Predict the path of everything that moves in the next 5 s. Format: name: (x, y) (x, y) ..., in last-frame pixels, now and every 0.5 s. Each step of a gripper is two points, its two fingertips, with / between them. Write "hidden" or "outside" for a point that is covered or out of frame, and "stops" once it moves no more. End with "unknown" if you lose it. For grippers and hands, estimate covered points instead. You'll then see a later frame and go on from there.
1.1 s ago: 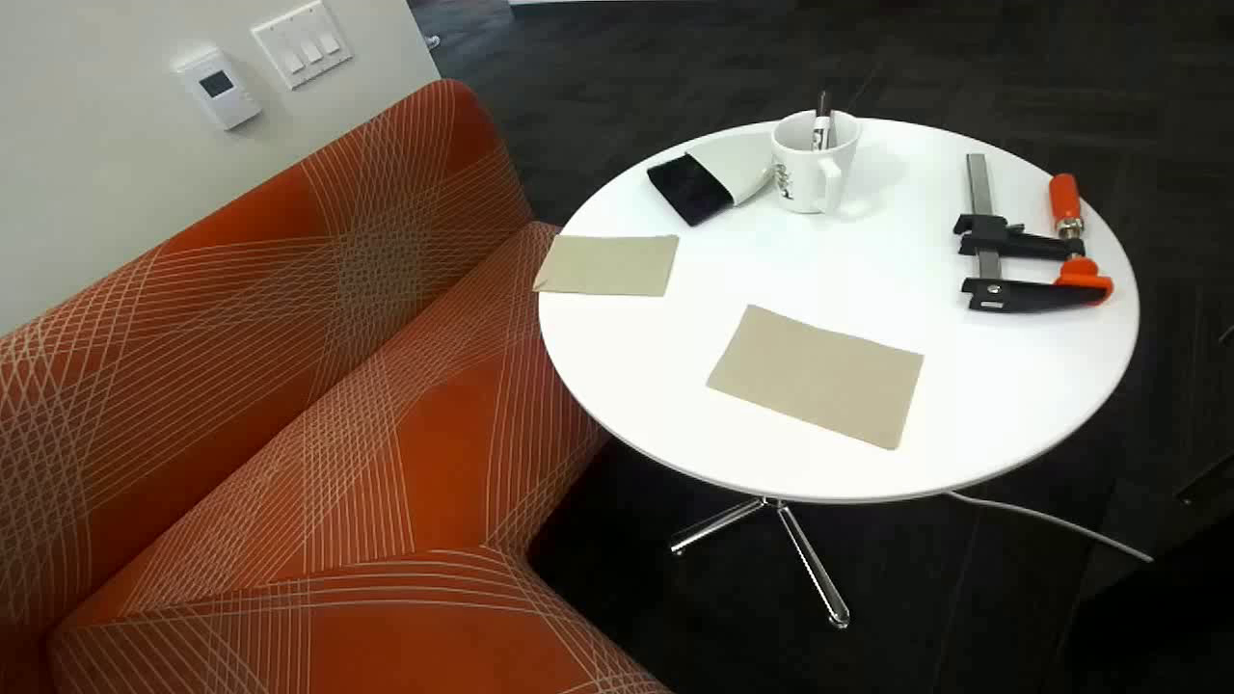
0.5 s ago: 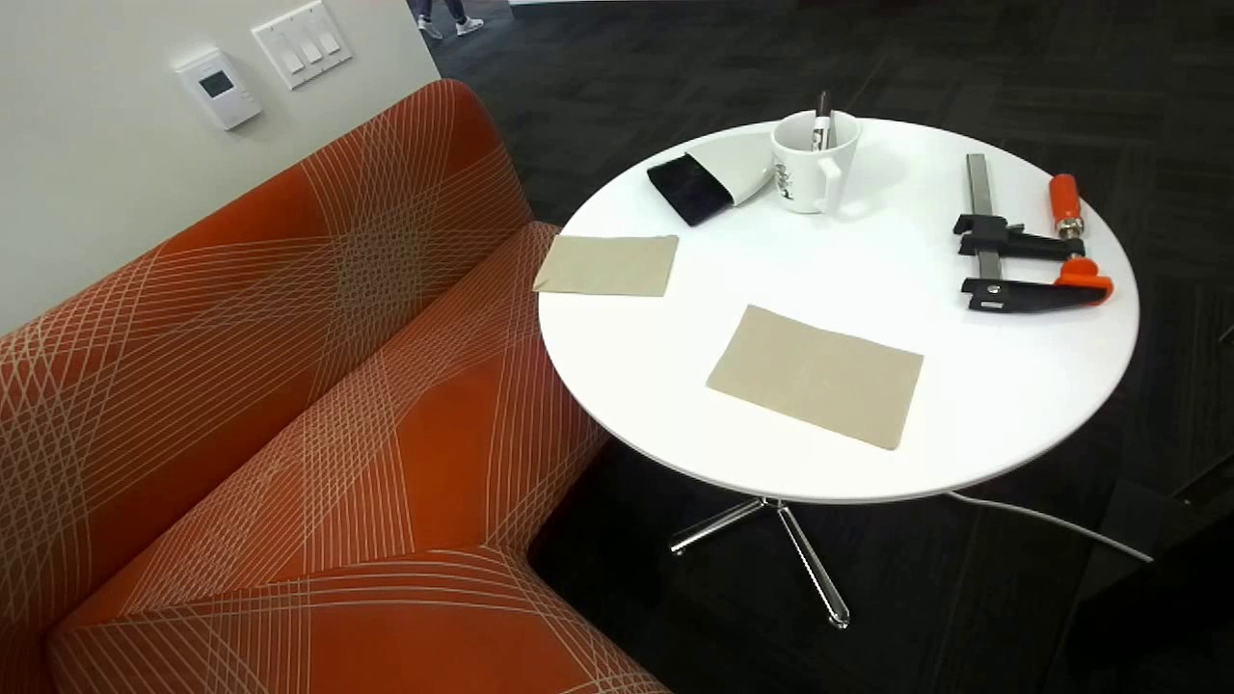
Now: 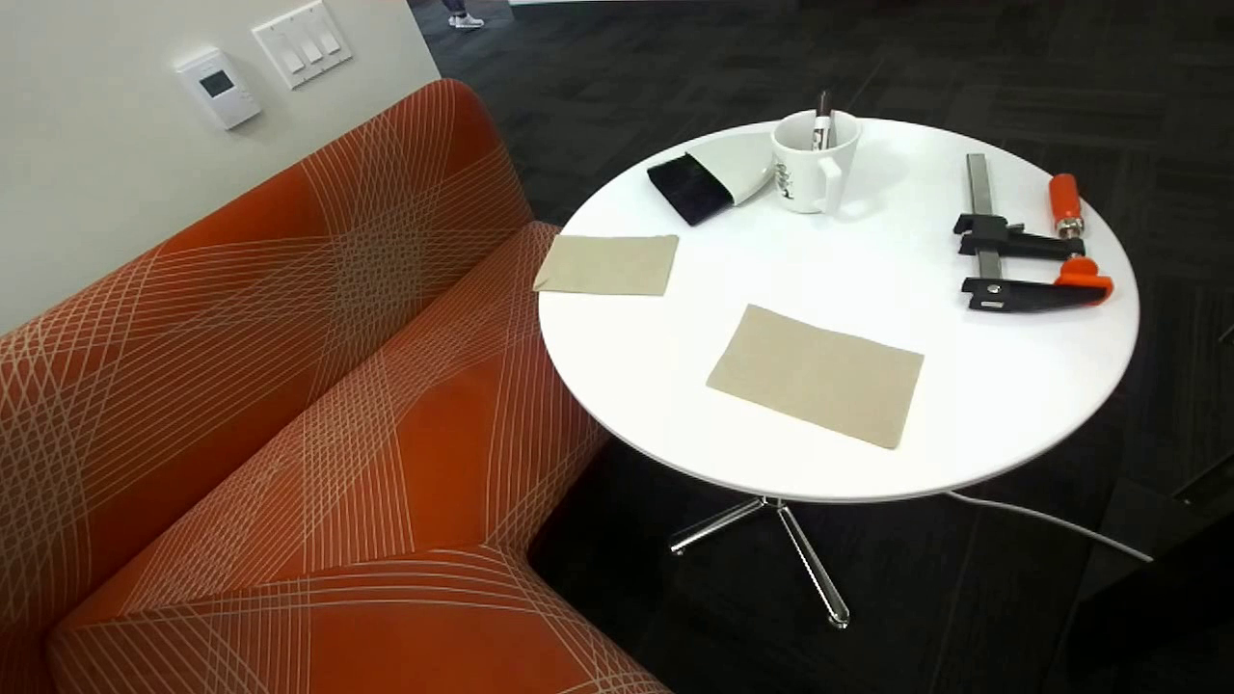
gripper: outside outside outside outside outside (894, 27)/(801, 39) (883, 57)/(794, 72) (856, 79)/(797, 90) (841, 103)/(817, 109) (843, 119)/(808, 129) (835, 132)/(801, 142)

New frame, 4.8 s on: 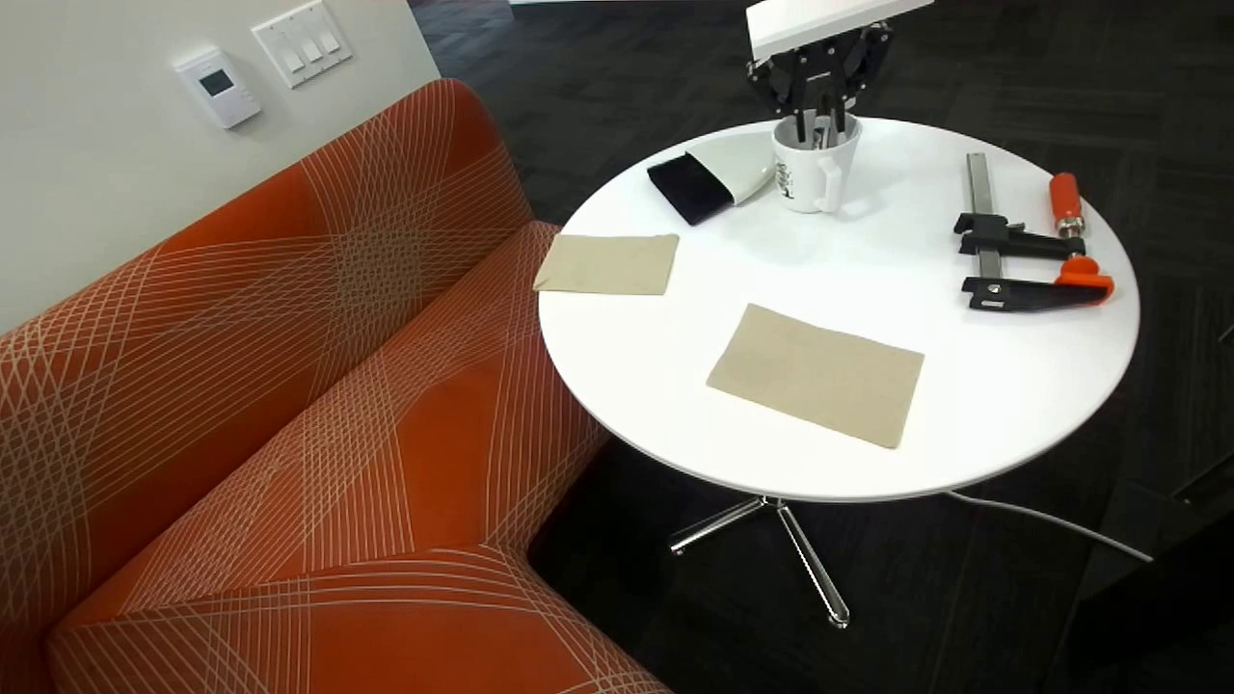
black and white dry-erase marker: (821, 143) (821, 143) (816, 141) (814, 86) (789, 71) (770, 142) (783, 218) (796, 240) (804, 266) (811, 247) (825, 224)
gripper: (839, 127)/(803, 137) (833, 137)/(798, 147) (822, 130)/(806, 135) (818, 70)/(801, 76) (785, 33)/(767, 41) (758, 117)/(743, 128) (769, 199)/(759, 211) (787, 230)/(778, 242) (794, 235)/(776, 259) (798, 210)/(758, 262) (794, 207)/(753, 260)

